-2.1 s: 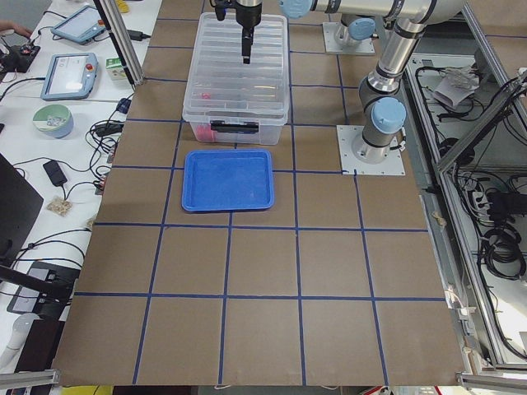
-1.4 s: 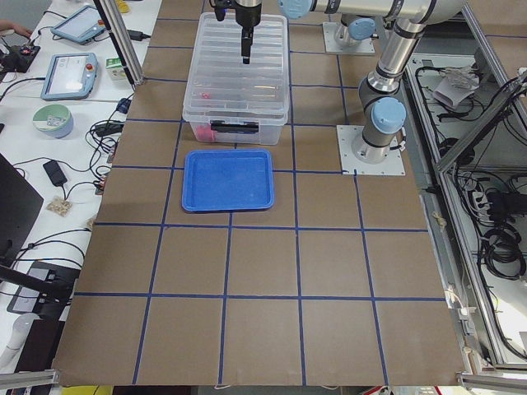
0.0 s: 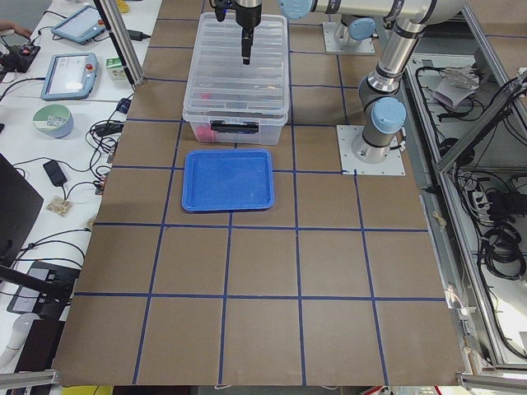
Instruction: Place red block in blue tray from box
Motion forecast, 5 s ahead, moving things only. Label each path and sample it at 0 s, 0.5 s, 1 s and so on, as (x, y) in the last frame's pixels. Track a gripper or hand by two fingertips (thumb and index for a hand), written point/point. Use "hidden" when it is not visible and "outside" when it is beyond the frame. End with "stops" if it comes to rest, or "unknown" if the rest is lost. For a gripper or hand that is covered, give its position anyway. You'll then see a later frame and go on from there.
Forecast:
clear plastic box lid: (239, 67) (239, 57) (240, 48) (241, 39) (241, 33) stops
human hand: (26, 36)/(32, 38) (26, 36)/(32, 38) (26, 36)/(32, 38) (26, 36)/(32, 38) (26, 36)/(32, 38) (26, 36)/(32, 38) (26, 36)/(32, 38) (26, 36)/(32, 38) (25, 40)/(31, 40) (19, 45)/(26, 46) (14, 49)/(21, 51)
robot's left gripper: (246, 65)/(248, 48) (246, 65)/(248, 48) (246, 64)/(248, 47) (246, 64)/(248, 47) (246, 64)/(248, 47) (246, 64)/(248, 47) (248, 70)/(250, 53) (243, 96)/(245, 79) (245, 111)/(244, 94) (251, 119)/(249, 103) (256, 123)/(253, 108)
robot's right gripper: (243, 22)/(243, 12) (242, 20)/(243, 9) (242, 11)/(244, 0) (241, 4)/outside outside outside outside outside stops

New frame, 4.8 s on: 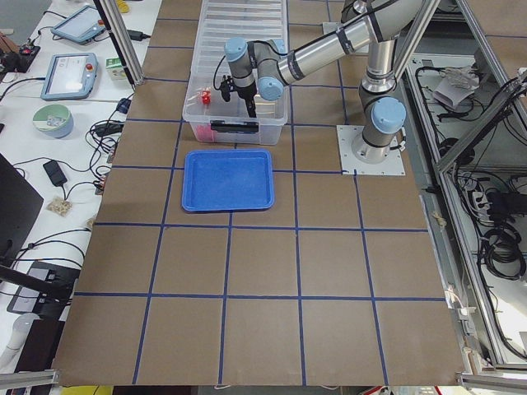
red block: hidden hidden hidden hidden hidden (237, 98) (233, 117) (227, 143) (223, 164) (224, 171) (226, 179)
human hand: (12, 50)/(19, 52) (19, 47)/(25, 48) (20, 46)/(27, 47) (14, 49)/(21, 50) (18, 46)/(25, 47) (22, 43)/(29, 44) (20, 45)/(27, 46) (16, 47)/(23, 49) stops
robot's left gripper: (255, 122)/(252, 107) (256, 126)/(254, 111) (258, 130)/(255, 115) (256, 132)/(255, 120) (251, 126)/(250, 120) (242, 108)/(241, 102) (234, 100)/(235, 94) (233, 145)/(233, 137) (228, 176)/(228, 168) (229, 185)/(230, 174) (223, 172)/(224, 150)

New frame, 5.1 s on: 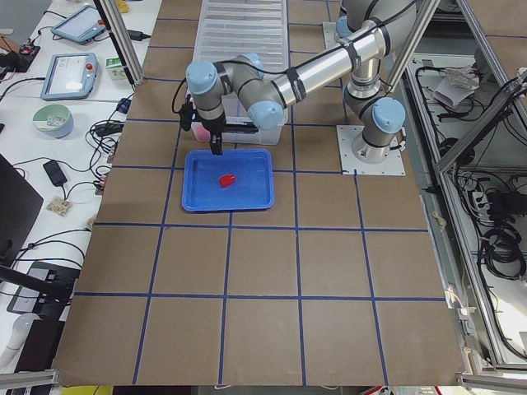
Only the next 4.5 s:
clear plastic box lid: (241, 30) (241, 30) (241, 30) (241, 33) (241, 39) (240, 47) (239, 60) (238, 68) stops
robot's left gripper: (221, 160)/(221, 138) (223, 99)/(225, 80) (233, 65)/(237, 49) (236, 58)/(240, 42) (241, 58)/(244, 42) (243, 58)/(246, 41) (243, 60)/(245, 43) stops
robot's right gripper: outside outside outside outside (252, 0)/outside (251, 9)/outside (251, 18)/(249, 8) (249, 12)/(246, 2) outside outside

